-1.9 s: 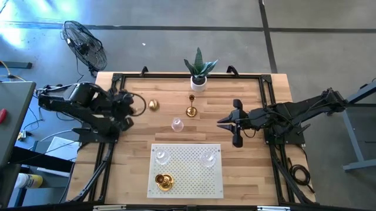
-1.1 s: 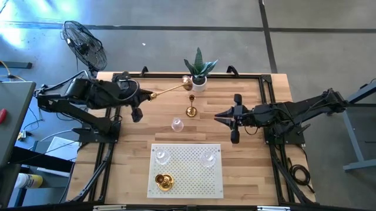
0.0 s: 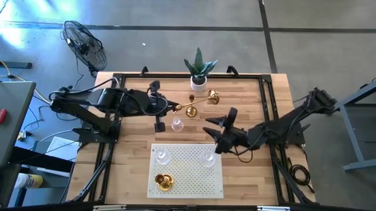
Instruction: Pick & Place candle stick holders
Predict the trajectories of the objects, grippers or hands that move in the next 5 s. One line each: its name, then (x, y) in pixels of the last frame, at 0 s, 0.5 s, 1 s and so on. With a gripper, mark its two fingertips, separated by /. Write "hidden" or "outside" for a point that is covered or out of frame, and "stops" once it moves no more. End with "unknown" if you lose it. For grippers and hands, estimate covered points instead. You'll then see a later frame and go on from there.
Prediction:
tall brass candlestick holder: (197, 101) (202, 109) (204, 113) (204, 113) (204, 113) (208, 113) (216, 114) (225, 154) (227, 180) (223, 191) (221, 197)
robot's left gripper: (179, 105)/(179, 105) (184, 114)/(184, 114) (187, 116)/(187, 116) (187, 116)/(187, 116) (187, 117)/(187, 120) (187, 117)/(188, 120) (186, 108)/(186, 113) (177, 105)/(178, 110) (162, 107)/(161, 112) (156, 113)/(156, 117) (156, 112)/(156, 117)
robot's right gripper: (203, 128)/(205, 120) (198, 120)/(201, 113) (198, 115)/(201, 108) (201, 111)/(201, 110) (202, 110)/(202, 110) (210, 104)/(210, 104) (214, 112)/(214, 112) (222, 154)/(222, 153) (221, 185)/(221, 184) (218, 189)/(218, 189) (220, 207)/(220, 207)

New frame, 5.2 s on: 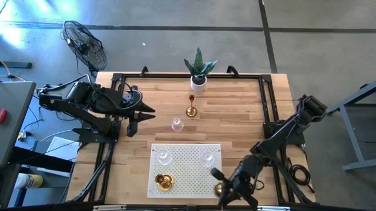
tall brass candlestick holder: (220, 199) (221, 202) (214, 199) (208, 182) (203, 165) (202, 163) (194, 169) (190, 177) (192, 180) stops
robot's right gripper: (220, 209)/(220, 209) outside (214, 207)/(214, 207) (199, 182)/(199, 181) (204, 170)/(203, 170) (204, 169)/(203, 169) (191, 173)/(191, 173) (192, 181)/(192, 181) (195, 184)/(194, 184) stops

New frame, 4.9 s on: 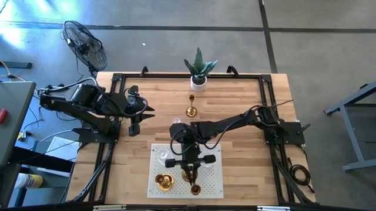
robot's right gripper: (194, 186)/(194, 186) (194, 187)/(194, 187) (196, 187)/(195, 187) (197, 186)/(194, 187) (193, 188)/(189, 188) (191, 189)/(184, 189) (192, 185)/(183, 185) (191, 186)/(182, 186) (193, 186)/(183, 187) (194, 184)/(185, 184) (191, 183)/(182, 181)

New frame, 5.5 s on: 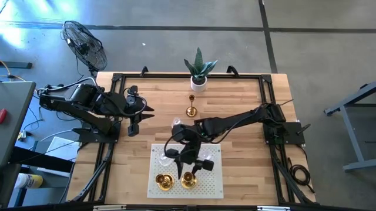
robot's left gripper: (155, 111)/(155, 115) (155, 111)/(155, 115) (155, 111)/(155, 115) (154, 112)/(154, 116) (159, 106)/(160, 110) (159, 92)/(160, 96) (164, 95)/(164, 99) (166, 95)/(166, 99) (165, 93)/(166, 100) (165, 97)/(166, 107) (166, 100)/(171, 108)
robot's right gripper: (188, 182)/(180, 179) (190, 178)/(182, 173) (186, 168)/(179, 163) (194, 148)/(188, 140) (208, 132)/(205, 123) (212, 139)/(209, 130) (215, 146)/(212, 138) (214, 149)/(211, 141) (213, 150)/(210, 142) (215, 146)/(212, 137) (212, 149)/(210, 140)

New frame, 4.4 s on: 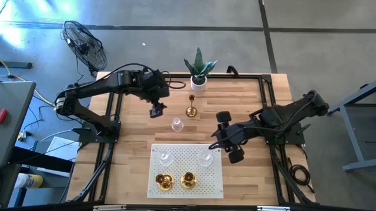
robot's left gripper: (166, 96)/(167, 107) (166, 99)/(170, 107) (167, 103)/(172, 111) (167, 109)/(172, 116) (166, 110)/(171, 116) (166, 110)/(171, 117) (164, 110)/(170, 116) (167, 113)/(173, 120) (174, 114)/(180, 120) stops
robot's right gripper: (214, 146)/(212, 137) (213, 148)/(211, 139) (212, 152)/(209, 143) (212, 156)/(210, 147) (210, 161)/(207, 152) stops

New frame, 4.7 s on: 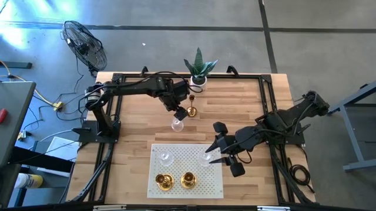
robot's left gripper: (176, 111)/(182, 116) (177, 114)/(183, 120) (178, 115)/(183, 121) (175, 114)/(180, 120) (175, 116)/(180, 122) (174, 117)/(179, 124) (173, 118)/(177, 124) (172, 118)/(176, 126) (172, 118)/(176, 126) (174, 120)/(176, 124) (174, 121)/(176, 125)

